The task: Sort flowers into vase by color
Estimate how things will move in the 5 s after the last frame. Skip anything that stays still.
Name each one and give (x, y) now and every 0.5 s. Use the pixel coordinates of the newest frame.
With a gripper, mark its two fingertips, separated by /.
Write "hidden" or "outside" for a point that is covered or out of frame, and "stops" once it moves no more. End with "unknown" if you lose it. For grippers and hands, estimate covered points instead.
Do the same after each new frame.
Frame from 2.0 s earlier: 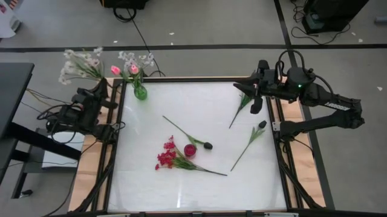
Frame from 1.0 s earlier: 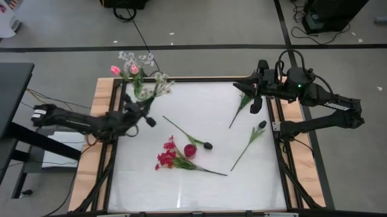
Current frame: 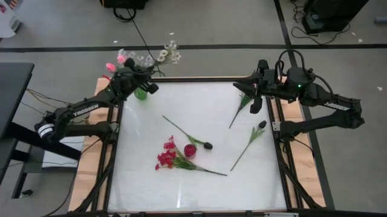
white flower bunch: (164, 60) (158, 56) (154, 55) (152, 56) (146, 54) (151, 59) (178, 85) (181, 99) stops
robot's left gripper: (153, 66)/(153, 67) (149, 66)/(150, 66) (148, 65)/(149, 66) (144, 65)/(145, 65) (143, 67)/(144, 68) (141, 67)/(147, 69) (145, 69)/(149, 71) (164, 88)/(167, 91) (178, 101)/(179, 104) stops

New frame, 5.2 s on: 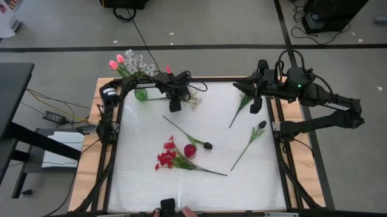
white flower bunch: (181, 98) (181, 97) (177, 87) (162, 77) (134, 73) (134, 73) (150, 81) (143, 77) (115, 61) (129, 62) (142, 64)
robot's left gripper: (176, 97)/(176, 103) (177, 101)/(177, 101) (174, 88)/(174, 88) (161, 88)/(161, 88) (137, 87)/(137, 87) (135, 85)/(135, 85) (150, 96)/(150, 96) (142, 85)/(142, 85) (119, 74)/(119, 74) (117, 72)/(117, 72) (139, 74)/(139, 74)

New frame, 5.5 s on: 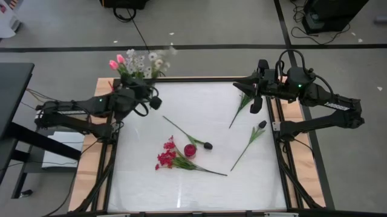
white flower bunch: (155, 65) (154, 66) (153, 67) (152, 67) (152, 67) (154, 68) (153, 67) (154, 66) (154, 65) (153, 57) (157, 56)
robot's left gripper: (154, 78)/(154, 78) (167, 72)/(167, 72) (153, 72)/(153, 72) (145, 73)/(145, 73) (145, 70)/(145, 70) (147, 69)/(147, 69) (147, 69)/(147, 69) (147, 68)/(147, 68) (149, 69)/(149, 70) (148, 63)/(148, 64) (154, 64)/(153, 64)
robot's right gripper: (234, 84)/(234, 80) (234, 84)/(234, 80) (234, 84)/(234, 80) (234, 84)/(234, 80) (234, 84)/(234, 80) (234, 84)/(234, 80) (234, 84)/(234, 80) (234, 84)/(234, 80) (234, 84)/(234, 80) (234, 84)/(234, 80) (224, 68)/(225, 65)

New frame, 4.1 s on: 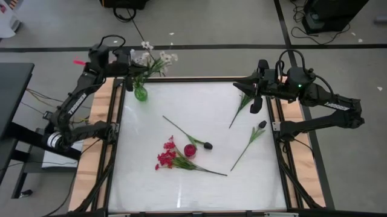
white flower bunch: (154, 63) (153, 56) (159, 56) (175, 68) (184, 78) (191, 78) (197, 74) (194, 78) (195, 78) (176, 72) (145, 71)
robot's left gripper: (149, 68)/(149, 69) (148, 64)/(148, 64) (156, 65)/(156, 66) (172, 76)/(172, 77) (184, 88)/(184, 88) (186, 88)/(186, 92) (187, 97)/(188, 103) (191, 94)/(193, 101) (195, 98)/(195, 100) (178, 83)/(178, 83) (153, 86)/(153, 86)
robot's right gripper: (234, 84)/(234, 80) (234, 84)/(234, 80) (214, 72)/(215, 69) (187, 87)/(188, 81) (186, 94)/(185, 88) (186, 93)/(186, 93) (195, 87)/(195, 87) (194, 92)/(194, 92) (194, 92)/(194, 92) (206, 89)/(209, 83) (220, 88)/(224, 82)

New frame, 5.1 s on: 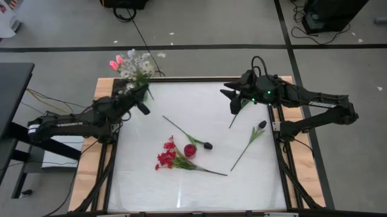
white flower bunch: (140, 72) (126, 75) (122, 73) (125, 70) (128, 68) (130, 71) (132, 72) (134, 74) stops
robot's left gripper: (149, 85)/(149, 85) (136, 84)/(136, 84) (131, 80)/(131, 80) (131, 76)/(131, 76) (134, 76)/(134, 76) (139, 80)/(143, 82) (137, 83)/(144, 87) (130, 98)/(138, 104) (125, 114)/(133, 117) (148, 128)/(153, 131) (166, 141)/(170, 146)
robot's right gripper: (221, 90)/(224, 84) (222, 95)/(226, 89) (223, 100)/(226, 94) (223, 103)/(225, 96) (223, 103)/(226, 96) (223, 103)/(226, 97) (223, 104)/(226, 98) (222, 103)/(226, 98) (234, 111)/(239, 108) (233, 120)/(239, 117) (229, 134)/(235, 131)

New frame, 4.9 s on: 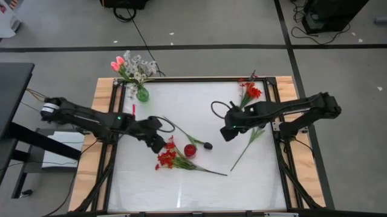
red flower bunch: (246, 98) (246, 98) (246, 98) (246, 98) (246, 98) (246, 98) (246, 98) (244, 98) (240, 97) (235, 97) (212, 93)
robot's left gripper: (163, 139)/(167, 144) (170, 140)/(173, 146) (169, 142)/(171, 149) (168, 142)/(169, 150) (171, 137)/(172, 144) (174, 135)/(175, 143) (175, 134)/(176, 141) (174, 134)/(176, 140) (174, 131)/(177, 137) (176, 130)/(179, 134) (183, 123)/(185, 127)
robot's right gripper: (230, 132)/(235, 129) (227, 135)/(234, 133) (227, 141)/(234, 140) (220, 157)/(227, 157) (222, 142)/(228, 141) (237, 126)/(238, 126) (235, 117)/(240, 118) (238, 104)/(246, 107) (239, 103)/(245, 106) (237, 105)/(237, 106) (212, 103)/(212, 103)

